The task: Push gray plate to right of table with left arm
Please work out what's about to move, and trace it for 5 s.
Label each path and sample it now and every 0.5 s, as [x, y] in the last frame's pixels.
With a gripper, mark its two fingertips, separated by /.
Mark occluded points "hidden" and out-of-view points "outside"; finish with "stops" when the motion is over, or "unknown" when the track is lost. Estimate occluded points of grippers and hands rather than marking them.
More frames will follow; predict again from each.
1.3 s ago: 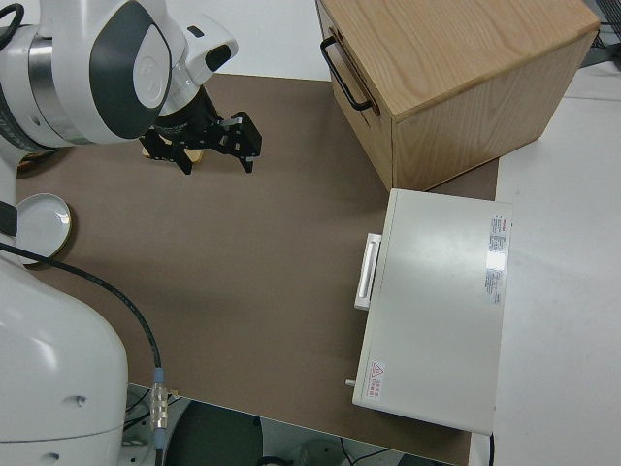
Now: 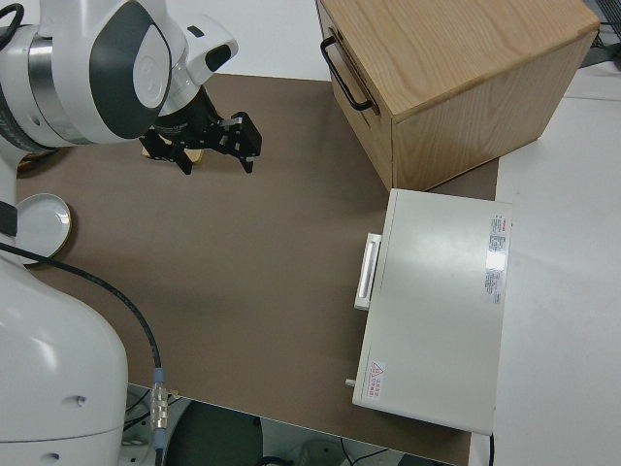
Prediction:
gray plate: [37, 229] [37, 229] [37, 229] [37, 229] [37, 229] [36, 230] [35, 230] [49, 229] [68, 228] [95, 230] [126, 233]
left gripper: outside outside outside outside outside outside [7, 234]/[4, 239] [20, 234]/[17, 239] [39, 233]/[36, 239] [66, 238]/[62, 243] [96, 244]/[92, 249]

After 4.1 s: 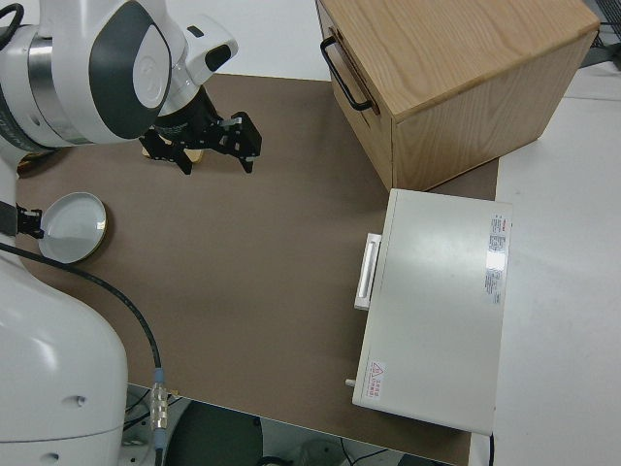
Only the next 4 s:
gray plate: [73, 228] [103, 231] [134, 234] [161, 237] [180, 242] [185, 243] stops
left gripper: [44, 233]/[41, 239] [74, 240]/[70, 245] [104, 246]/[100, 250] [131, 252]/[125, 257] [153, 258]/[144, 265] [129, 242]/[109, 248] [89, 219]/[56, 223] [63, 203]/[20, 206] outside

